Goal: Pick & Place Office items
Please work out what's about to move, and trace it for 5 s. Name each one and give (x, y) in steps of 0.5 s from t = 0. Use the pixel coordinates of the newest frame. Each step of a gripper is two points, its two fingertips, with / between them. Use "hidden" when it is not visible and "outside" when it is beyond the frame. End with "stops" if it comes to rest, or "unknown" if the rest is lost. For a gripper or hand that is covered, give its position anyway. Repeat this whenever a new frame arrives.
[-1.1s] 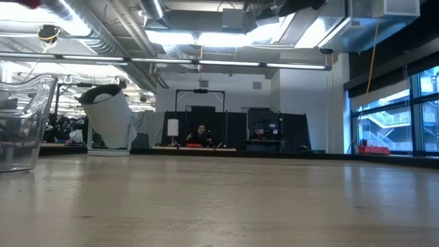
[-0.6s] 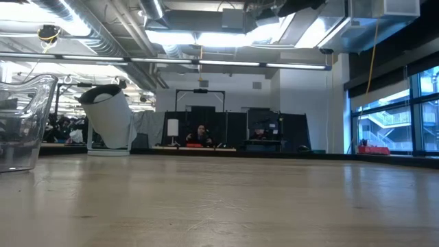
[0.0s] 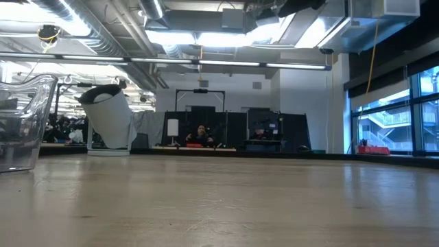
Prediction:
robot's right gripper: outside/(280, 17) outside/(280, 17) (274, 5)/(281, 19) (275, 4)/(281, 19) outside/(279, 18) outside/(280, 18) outside/(305, 26) outside/(327, 32) (348, 20)/(336, 51) (351, 29)/(337, 60) (341, 41)/(335, 67)

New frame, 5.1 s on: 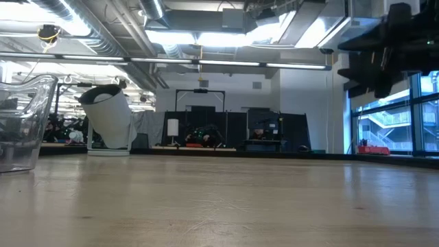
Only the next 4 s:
robot's left gripper: outside (134, 0)/outside outside (136, 13)/outside (115, 20)/(108, 1) (118, 30)/(111, 11) (116, 62)/(120, 49) stops

